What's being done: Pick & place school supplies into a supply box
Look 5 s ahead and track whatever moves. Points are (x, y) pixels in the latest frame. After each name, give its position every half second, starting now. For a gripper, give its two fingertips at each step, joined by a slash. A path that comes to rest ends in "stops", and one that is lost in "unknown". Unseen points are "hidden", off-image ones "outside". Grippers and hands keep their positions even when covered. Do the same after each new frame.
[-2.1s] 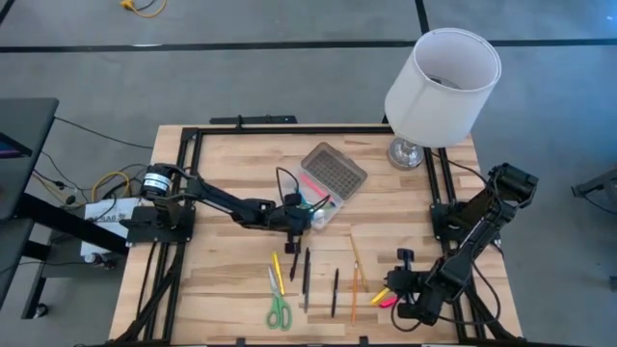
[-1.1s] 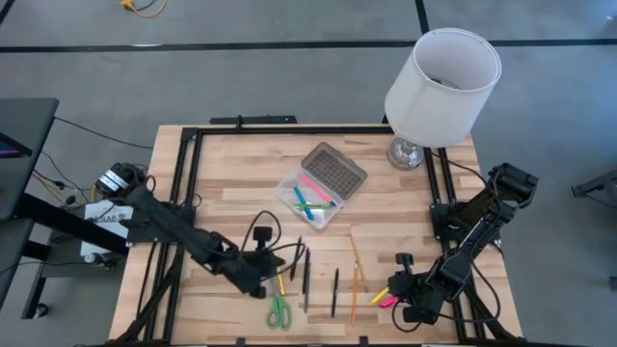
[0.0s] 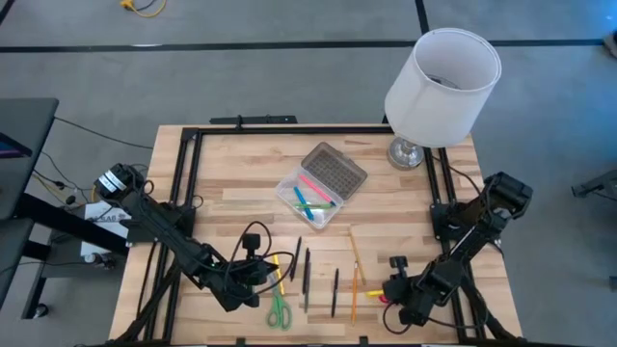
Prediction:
yellow highlighter: (389, 291) (385, 280) (383, 265) (375, 264) (330, 223) (318, 187) (318, 188) (317, 191) stops
yellow pencil: (358, 257) (356, 250) (354, 228) stops
robot's left gripper: (279, 266)/(279, 267) (274, 262)/(274, 263) (268, 261)/(268, 262) (263, 258)/(263, 258) (265, 258)/(265, 258) (264, 262)/(264, 263) (264, 262)/(264, 263) (265, 260)/(265, 260) (274, 262)/(274, 262) (284, 274)/(284, 274) (283, 279)/(283, 279)
robot's right gripper: (388, 291)/(387, 286) (382, 276)/(382, 275) (381, 265)/(381, 264) (370, 262)/(371, 261) (326, 220)/(326, 220) (317, 188)/(317, 187) (313, 188)/(315, 185) (310, 204)/(313, 196) (330, 238)/(331, 231) (356, 249)/(359, 242) (361, 255)/(364, 247)

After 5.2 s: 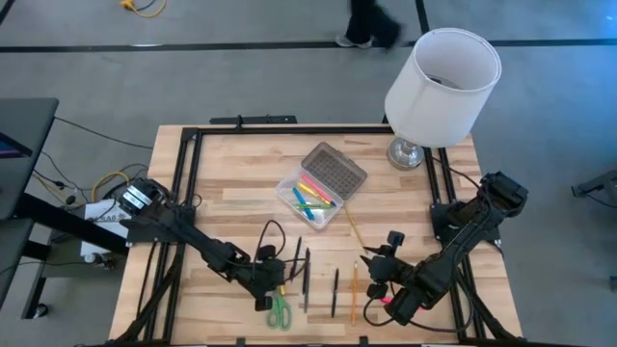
yellow highlighter: (278, 274) (268, 279) (264, 281) (264, 281) (264, 281) (264, 281) (264, 281) (264, 281) (263, 281) (258, 278) (259, 269)
robot's left gripper: (285, 284)/(285, 285) (277, 284)/(277, 284) (263, 276)/(263, 277) (261, 278)/(261, 282) (261, 278)/(260, 283) (262, 278)/(260, 283) (261, 279)/(260, 284) (262, 278)/(260, 282) (262, 277)/(261, 281) (262, 279)/(260, 283) (256, 261)/(256, 265)

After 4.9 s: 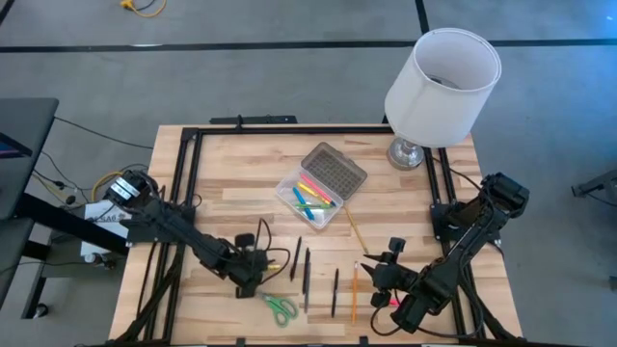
yellow highlighter: (258, 270) (262, 267) (264, 262) (264, 262) (264, 260) (264, 256) (281, 223) (304, 199) (307, 196) (309, 200) (309, 200)
robot's left gripper: (256, 262)/(256, 267) (258, 259)/(259, 263) (259, 256)/(260, 258) (259, 256)/(259, 259) (261, 256)/(261, 258) (264, 247)/(265, 250) (286, 215)/(286, 217) (305, 191)/(304, 194) (304, 186)/(303, 192) (303, 200)/(302, 207) (282, 233)/(281, 240)
robot's right gripper: (362, 263)/(364, 256) (362, 263)/(364, 256) (362, 264)/(364, 256) (362, 264)/(364, 256) (362, 264)/(364, 256) (362, 263)/(364, 256) (362, 263)/(364, 255) (362, 263)/(364, 256) (362, 264)/(364, 256) (359, 243)/(363, 237) (353, 223)/(357, 218)

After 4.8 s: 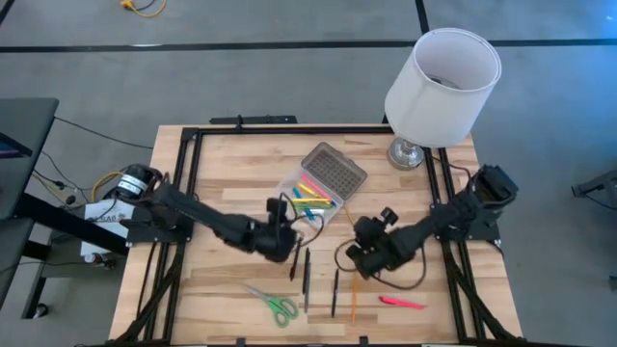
robot's left gripper: (292, 220)/(292, 227) (273, 247)/(273, 254) (268, 254)/(268, 262) stops
robot's right gripper: (357, 228)/(361, 222) (351, 220)/(356, 215) (353, 227)/(357, 222) (360, 233)/(362, 230) (370, 244)/(371, 243) (373, 248)/(374, 246) (375, 246)/(375, 246) (383, 244)/(383, 244) (379, 249)/(379, 249) (351, 248)/(351, 248) (314, 215)/(314, 215)

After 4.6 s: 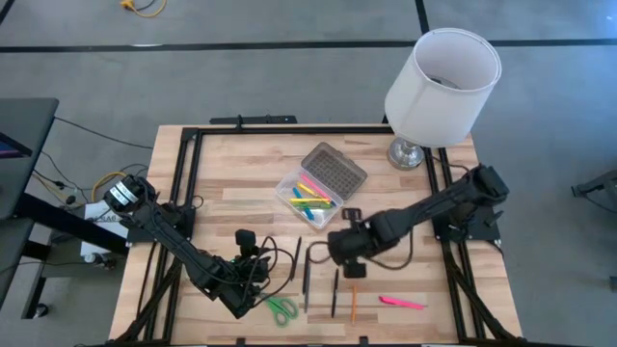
black pen: (296, 258) (296, 258) (296, 258) (296, 258) (296, 258) (296, 258) hidden hidden hidden (297, 257) (294, 238)
robot's left gripper: (270, 249)/(270, 256) (268, 251)/(268, 259) (266, 250)/(267, 257) (266, 250)/(267, 257) (265, 251)/(266, 258) (267, 250)/(268, 258) (288, 269)/(287, 278) (300, 257)/(300, 265) (304, 261)/(302, 269) (290, 256)/(289, 264) (286, 254)/(285, 261)
robot's right gripper: (340, 244)/(340, 244) (312, 210)/(312, 210) (308, 191)/(308, 190) (311, 193)/(313, 189) (317, 252)/(315, 247) (341, 314)/(336, 310) (350, 288)/(349, 282) (360, 285)/(360, 279) (362, 288)/(362, 282) (361, 287)/(361, 280) (360, 283)/(359, 277)

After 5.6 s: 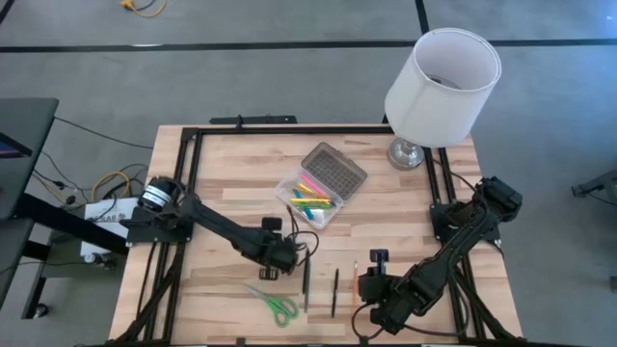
black pen: (295, 227) (295, 222) (295, 220) (300, 223) (307, 220) (308, 187) (308, 180) (308, 194) stops
robot's left gripper: (278, 243)/(278, 251) (277, 244)/(277, 250) (277, 246)/(277, 248) (282, 244)/(282, 246) (294, 225)/(293, 228) (307, 193)/(306, 195) (306, 190)/(305, 194) (301, 192)/(300, 198) (297, 218)/(295, 224) (294, 232)/(293, 238) (290, 247)/(290, 253)
robot's right gripper: (360, 284)/(360, 278) (360, 285)/(360, 278) (360, 285)/(360, 278) (360, 284)/(360, 278) (359, 281)/(359, 275) (360, 282)/(360, 276) (365, 285)/(365, 279) (378, 298)/(378, 292) (389, 313)/(390, 307) (399, 310)/(400, 304) (399, 305)/(401, 299)

